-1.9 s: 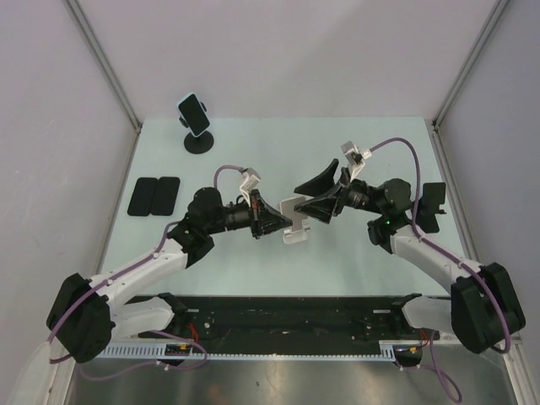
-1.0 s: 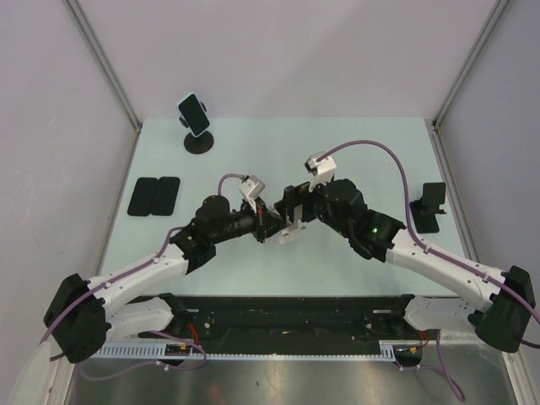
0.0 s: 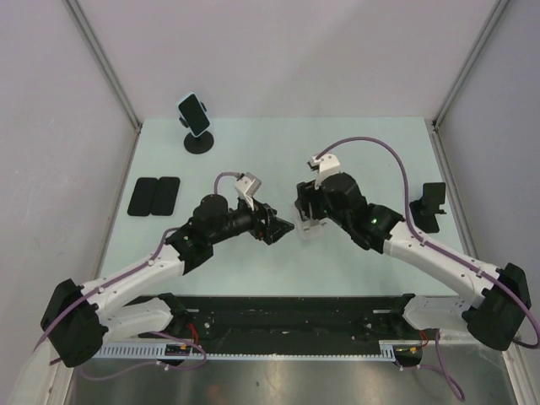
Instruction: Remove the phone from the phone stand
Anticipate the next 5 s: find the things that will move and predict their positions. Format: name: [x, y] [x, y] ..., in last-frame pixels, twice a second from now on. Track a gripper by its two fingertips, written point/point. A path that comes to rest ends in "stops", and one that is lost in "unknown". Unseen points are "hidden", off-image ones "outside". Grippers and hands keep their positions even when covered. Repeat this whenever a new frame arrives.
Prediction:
white folding phone stand: [308, 221] [370, 202] [391, 208] [394, 211] [394, 211] [395, 210] [397, 210] [400, 210] stops
robot's left gripper: [277, 212]/[294, 225] [220, 184]/[247, 193] [203, 187]/[233, 194] [201, 187]/[232, 195] [201, 188]/[231, 196] [201, 188]/[231, 197] [201, 188]/[232, 197] [202, 189]/[233, 198] [203, 189]/[233, 198] [194, 187]/[224, 190] [168, 141]/[195, 135]
robot's right gripper: [299, 201]/[319, 193] [361, 183]/[382, 178] [384, 190]/[405, 188] [386, 193]/[406, 191] [385, 193]/[407, 190] [386, 190]/[411, 186] [390, 190]/[411, 186] [392, 190]/[415, 186] [388, 171]/[420, 167] [380, 167]/[409, 168] [371, 181]/[398, 177]

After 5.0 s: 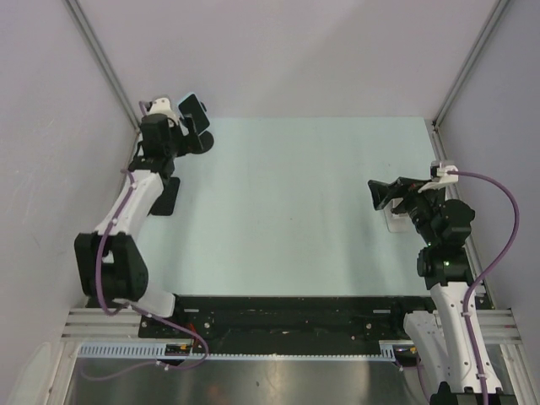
black round-base phone stand: [197, 132] [197, 132] [197, 133] [218, 155] [270, 198] [278, 215] [278, 215] [278, 216] [278, 216] [278, 216] [281, 221]
light blue phone: [193, 115] [194, 115] [197, 115] [224, 140] [276, 184] [286, 203] [286, 204] [285, 204] [284, 204] [284, 205] [287, 209]
robot's left gripper: [169, 143]/[197, 137] [169, 109]/[193, 109] [188, 107]/[191, 108] [221, 129]/[222, 129] [272, 176]/[273, 177] [281, 193]/[287, 197] [255, 169]/[282, 185] [221, 181]/[251, 192] [222, 182]/[251, 192] [228, 192]/[256, 205] [253, 209]/[273, 229]
robot's right gripper: [371, 180]/[398, 177] [362, 186]/[389, 180] [360, 188]/[385, 181] [352, 192]/[376, 183] [328, 207]/[352, 193] [299, 222]/[324, 204] [291, 210]/[317, 193] [275, 201]/[300, 184] [268, 201]/[292, 183] [269, 202]/[289, 187] [273, 207]/[293, 191]

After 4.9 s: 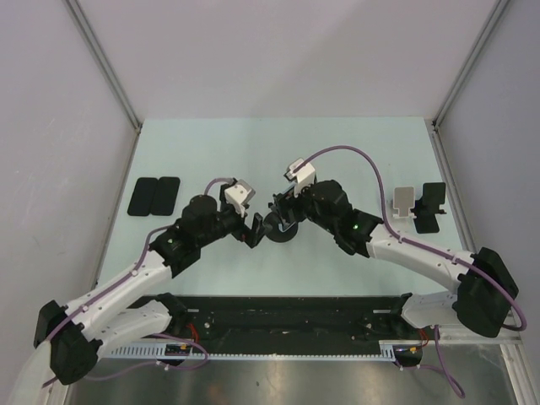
black round-base phone stand: [281, 220] [283, 223] [283, 224] [284, 228] [287, 231] [289, 231] [289, 231] [290, 235] [290, 238] [294, 242] [294, 241]
light blue phone: [287, 208] [288, 212] [289, 213] [291, 216] [293, 220] [294, 220] [294, 219] [297, 223] [301, 225] [307, 230] [305, 229]
robot's left gripper: [250, 207]/[271, 226] [265, 207]/[283, 223] [273, 212]/[285, 223] [282, 225]/[282, 226] [271, 215]/[287, 229] [274, 215]/[290, 229] [284, 222]/[289, 226] [285, 226]/[290, 231] [288, 232]/[292, 237] [265, 211]/[272, 214] [266, 221]/[286, 239]
robot's right gripper: [273, 206]/[293, 191] [274, 209]/[294, 194] [275, 209]/[296, 195] [276, 214]/[296, 198] [280, 217]/[301, 202] [281, 214]/[304, 203] [281, 214]/[305, 203] [283, 219]/[304, 205] [287, 225]/[306, 210] [292, 232]/[310, 215] [291, 225]/[312, 212]

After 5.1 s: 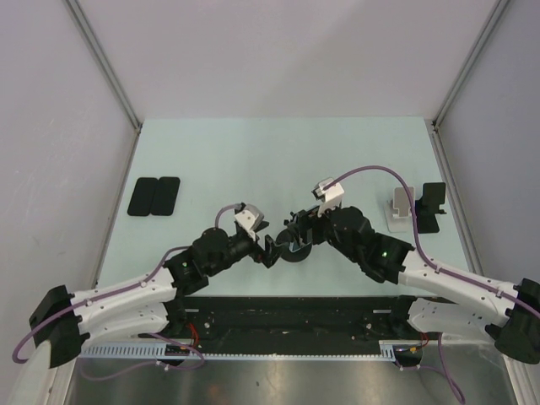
black round-base phone stand: [294, 240] [294, 239] [294, 238] [293, 238] [291, 237] [290, 235] [290, 233] [290, 233] [287, 229] [281, 234] [281, 234]
light blue phone: [304, 229] [303, 228] [302, 226] [301, 225] [296, 225] [296, 223] [298, 222] [297, 221] [298, 217] [295, 209] [293, 210]
robot's left gripper: [270, 224]/[289, 242] [281, 221]/[299, 236] [291, 227]/[296, 232] [289, 228]/[294, 234] [282, 222]/[286, 226] [285, 225]/[291, 230] [286, 224]/[296, 231] [267, 215]/[289, 230] [240, 213]/[264, 224] [256, 219]/[277, 235] [264, 210]/[284, 228]
robot's right gripper: [290, 223]/[313, 212] [289, 223]/[312, 213] [288, 221]/[311, 213] [288, 223]/[310, 212] [309, 220]/[309, 220] [291, 227]/[316, 213] [286, 218]/[315, 211] [284, 211]/[314, 207] [289, 209]/[303, 207] [295, 208]/[296, 207] [288, 209]/[295, 206]

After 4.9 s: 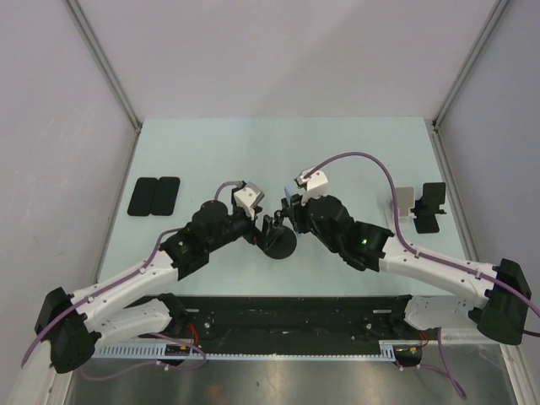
black round-base phone stand: [281, 234] [279, 234] [279, 234] [279, 234] [278, 236] [279, 239] [279, 243] [278, 248] [280, 249] [279, 249] [276, 234]
light blue phone: [294, 210] [292, 211] [292, 211] [292, 212] [292, 213] [292, 216] [293, 218] [291, 221] [292, 219] [291, 195] [316, 186]
robot's left gripper: [263, 209]/[283, 228] [271, 204]/[289, 223] [282, 215]/[287, 221] [281, 217]/[286, 224] [279, 216]/[285, 221] [280, 221]/[286, 226] [280, 224]/[286, 228] [277, 226]/[284, 231] [278, 229]/[285, 233] [278, 230]/[285, 234] [276, 214]/[283, 218]
robot's right gripper: [289, 208]/[296, 205] [292, 207]/[294, 206] [291, 208]/[294, 206] [285, 208]/[293, 204] [287, 206]/[290, 205] [292, 212]/[294, 211] [295, 213]/[297, 212] [294, 214]/[296, 214] [294, 212]/[296, 211] [290, 190]/[293, 189] [317, 179]/[320, 179]

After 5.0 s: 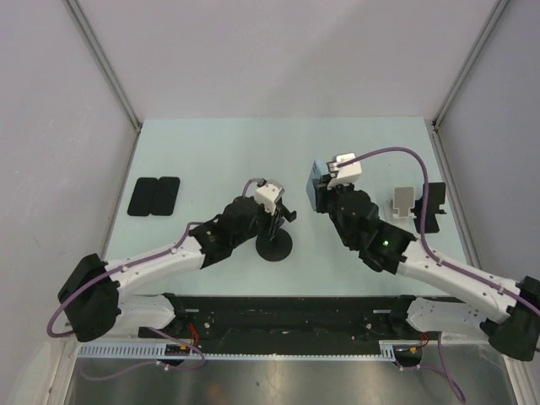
black round-base phone stand: [276, 234] [280, 219] stops
light blue phone: [316, 186] [341, 202] [340, 208] [338, 209] [319, 205] [302, 200] [297, 197] [298, 195] [285, 186] [248, 174] [222, 181]
robot's left gripper: [276, 214]/[283, 219] [282, 201]/[289, 206] [271, 178]/[294, 196] [245, 169]/[273, 187] [238, 180]/[264, 200] [273, 200]/[297, 220] [282, 201]/[310, 223] [287, 205]/[293, 210] [275, 200]/[276, 201] [242, 185]/[244, 186] [216, 192]/[218, 192]
robot's right gripper: [316, 179]/[319, 179] [341, 196]/[344, 195] [341, 202]/[344, 202] [340, 203]/[343, 202] [321, 199]/[324, 198] [303, 194]/[306, 193] [297, 196]/[299, 196] [298, 191]/[301, 192] [293, 186]/[317, 186] [317, 187]/[346, 182] [335, 200]/[368, 193]

